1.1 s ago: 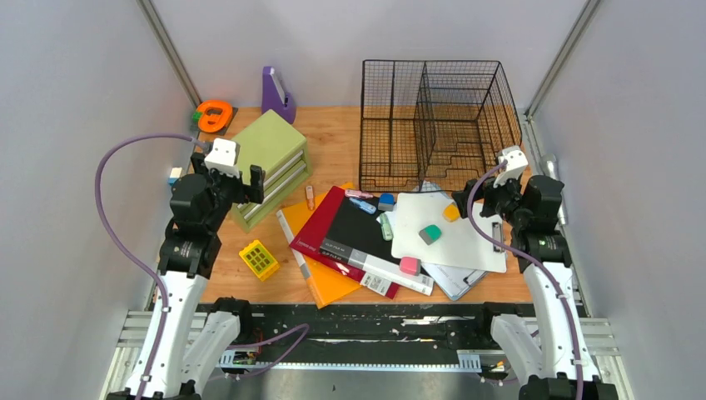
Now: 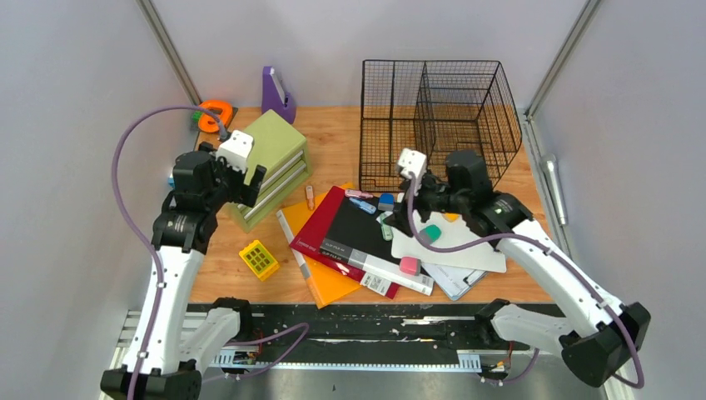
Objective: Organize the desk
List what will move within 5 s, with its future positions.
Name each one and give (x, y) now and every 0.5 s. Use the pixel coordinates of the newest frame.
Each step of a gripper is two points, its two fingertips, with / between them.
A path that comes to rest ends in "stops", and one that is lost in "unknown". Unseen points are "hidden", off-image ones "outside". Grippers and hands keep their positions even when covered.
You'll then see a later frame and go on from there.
robot's left gripper: (221, 166)/(256, 180) (235, 156)/(266, 170) (224, 131)/(257, 138) (209, 129)/(241, 129) (218, 140)/(249, 140) (224, 140)/(254, 140) (220, 149)/(248, 147) (221, 156)/(248, 152) stops
robot's right gripper: (383, 221)/(397, 189) (362, 236)/(373, 203) (344, 212)/(360, 185) (342, 214)/(358, 187) (357, 226)/(370, 199) (341, 210)/(357, 185) (305, 191)/(320, 179) (298, 177)/(309, 178) (286, 175)/(294, 178) (278, 168)/(286, 171) (277, 164)/(283, 169)

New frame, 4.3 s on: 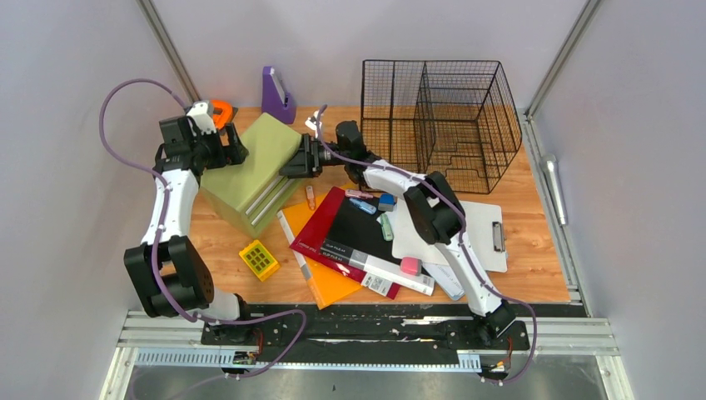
green drawer box: (253, 172) (254, 173) (256, 173) (258, 173) (259, 173) (261, 173) (263, 173) (265, 174) stops
orange folder: (333, 244) (335, 246) (337, 247) (339, 249) (341, 250) (343, 251) (344, 253) (346, 254) (348, 256) stops
pink eraser: (409, 265) (411, 265) (413, 266) (414, 266) (416, 266) (417, 266) (419, 267) (421, 267) stops
robot's left gripper: (221, 158)/(248, 153) (221, 158)/(248, 154) (221, 158)/(248, 154) (220, 158)/(247, 153) (220, 158)/(247, 153) (220, 158)/(246, 152) (222, 158)/(247, 154) (228, 159)/(250, 157) (233, 160)/(253, 159) (236, 163)/(257, 164) (247, 170)/(264, 172)
robot's right gripper: (281, 171)/(288, 175) (278, 167)/(285, 172) (278, 164)/(283, 170) (278, 165)/(283, 172) (280, 164)/(287, 169) (281, 165)/(292, 170) (281, 157)/(296, 162) (293, 150)/(307, 155) (295, 158)/(308, 165) (289, 156)/(302, 162) (295, 144)/(308, 151)

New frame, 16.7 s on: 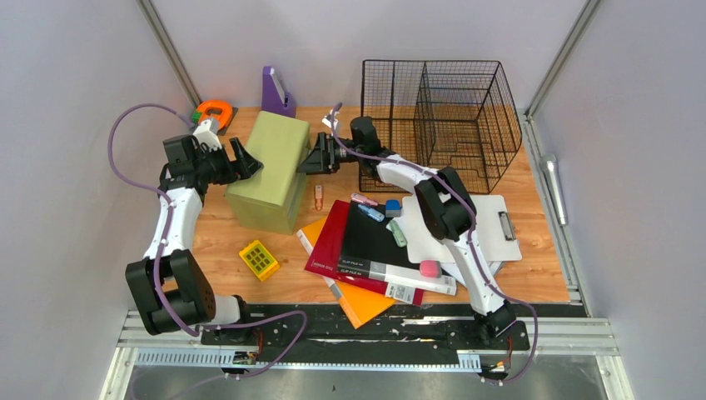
robot's left gripper: (240, 172)/(263, 167) (241, 173)/(263, 167) (234, 177)/(257, 172) (229, 183)/(253, 178) (232, 179)/(254, 175) stops
robot's right gripper: (298, 169)/(306, 171) (292, 163)/(297, 166) (283, 161)/(286, 167) (278, 164)/(280, 171) (282, 163)/(284, 170) (283, 163)/(289, 170) (285, 162)/(293, 168) (293, 159)/(300, 162) (300, 163)/(310, 165) (291, 168)/(299, 173) (287, 166)/(291, 171)

